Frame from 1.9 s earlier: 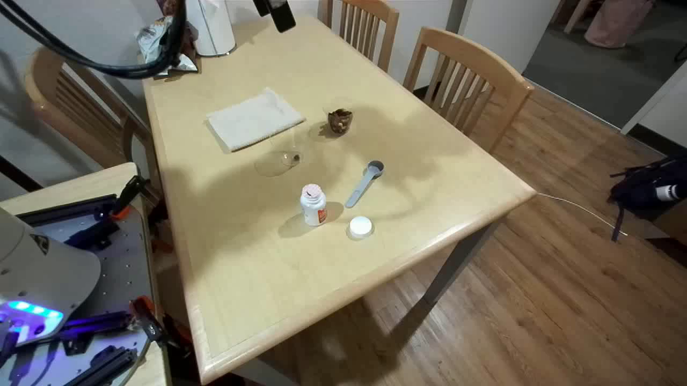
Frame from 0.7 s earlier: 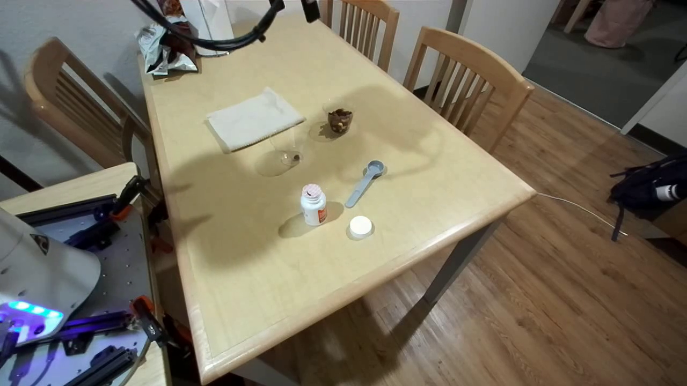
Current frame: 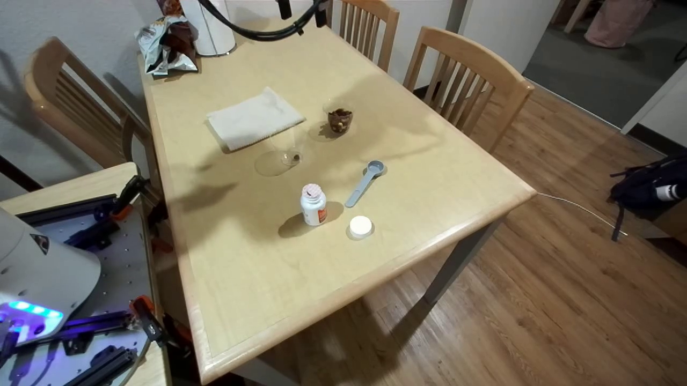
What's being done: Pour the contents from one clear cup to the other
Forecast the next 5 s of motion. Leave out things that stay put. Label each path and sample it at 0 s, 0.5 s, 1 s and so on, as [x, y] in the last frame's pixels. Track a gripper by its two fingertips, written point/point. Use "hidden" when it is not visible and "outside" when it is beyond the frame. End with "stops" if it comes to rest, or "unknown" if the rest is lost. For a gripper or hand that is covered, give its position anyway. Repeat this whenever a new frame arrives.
gripper: [321, 25]/[289, 18] [323, 37]/[280, 28] [321, 43]/[279, 34] [332, 38]/[292, 37] [355, 70]/[323, 72] [359, 73]/[329, 78] [362, 101]/[334, 107] [359, 94]/[336, 101] [362, 98]/[348, 103] [364, 109]/[343, 115] [357, 112]/[348, 114]

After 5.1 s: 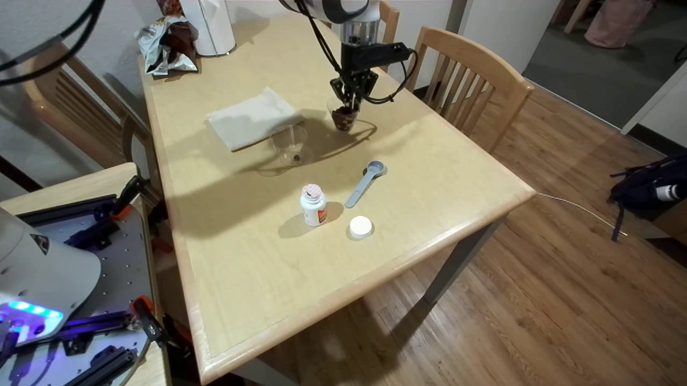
clear plastic cup with trail mix: [343, 114] [343, 113] [339, 112] [336, 110] [325, 116] [317, 107] [322, 105] [316, 100] [310, 95] [305, 92] [303, 96]
gripper: [356, 111]/[349, 113] [355, 109]/[350, 111] [352, 107]/[347, 108] [349, 103]/[343, 104] [338, 114]/[331, 116] [332, 95]/[325, 98] [338, 96]/[331, 100] [342, 92]/[336, 97] [326, 75]/[321, 80] [315, 81]/[309, 86] [313, 88]/[307, 92]

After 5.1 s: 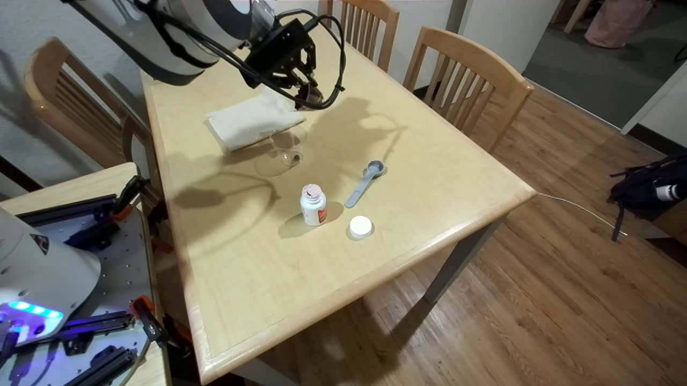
clear plastic cup with trail mix: [303, 96] [302, 93] [312, 84] [344, 62] [330, 70] [327, 68] [327, 69] [331, 86] [327, 83] [321, 74] [317, 67]
gripper: [314, 85]/[308, 89] [313, 81]/[308, 86] [323, 71]/[318, 76] [357, 43]/[351, 49] [341, 54]/[335, 59] [339, 52]/[333, 58] [339, 54]/[333, 59] [345, 72]/[339, 77] [331, 83]/[325, 87] [326, 67]/[320, 72] [328, 43]/[322, 48]

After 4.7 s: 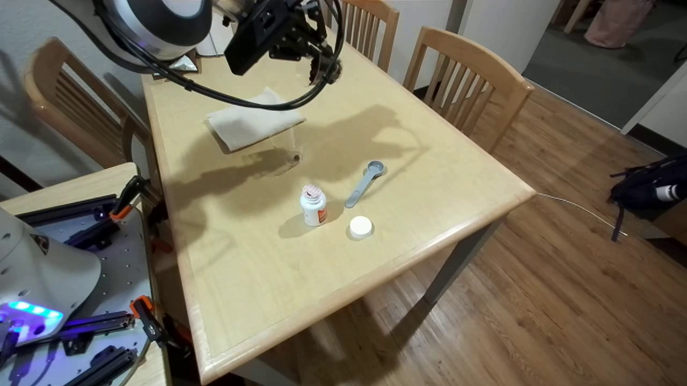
clear plastic cup with trail mix: [319, 71] [316, 65] [312, 59] [309, 49] [304, 32] [297, 30] [298, 31] [301, 18] [304, 12] [306, 20] [306, 24]
gripper: [330, 54]/[323, 59] [326, 42]/[319, 48] [325, 42]/[318, 48] [320, 31]/[314, 37] [313, 10]/[307, 17] [307, 8]/[301, 16] [307, 9]/[301, 16] [309, 1]/[303, 8] outside outside/[310, 6] [316, 4]/[310, 11]

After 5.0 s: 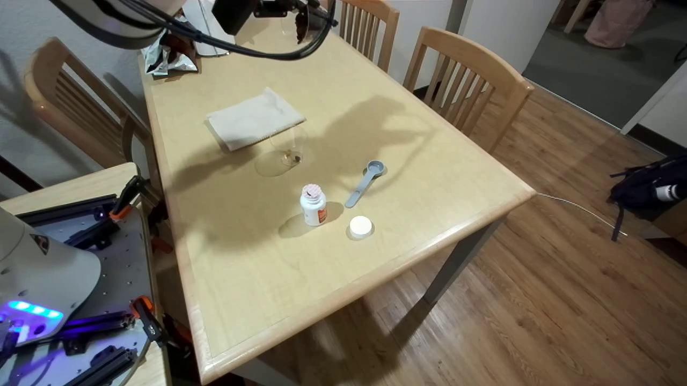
gripper: [316, 4]/[310, 11] [318, 11]/[312, 18] outside outside/[319, 0] outside outside outside outside outside stops

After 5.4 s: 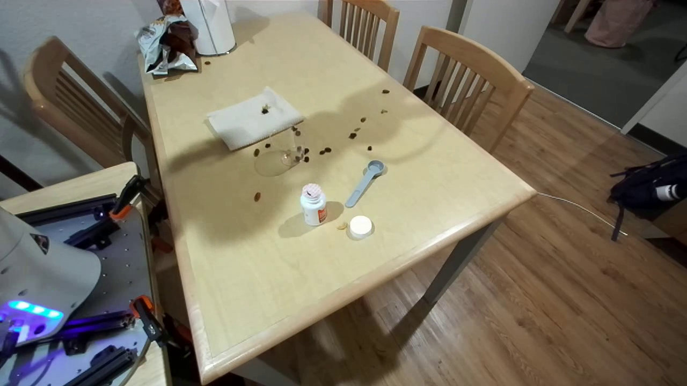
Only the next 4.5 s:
clear plastic cup with trail mix: hidden hidden [302, 3] [292, 28] [283, 39] [267, 50] [258, 56] [249, 64] [239, 67] [242, 68]
gripper: outside outside outside [308, 13]/[301, 17] [307, 17]/[300, 20] [283, 39]/[275, 41] [282, 40]/[274, 41] [267, 57]/[259, 57] [261, 61]/[252, 60] [263, 61]/[255, 61]

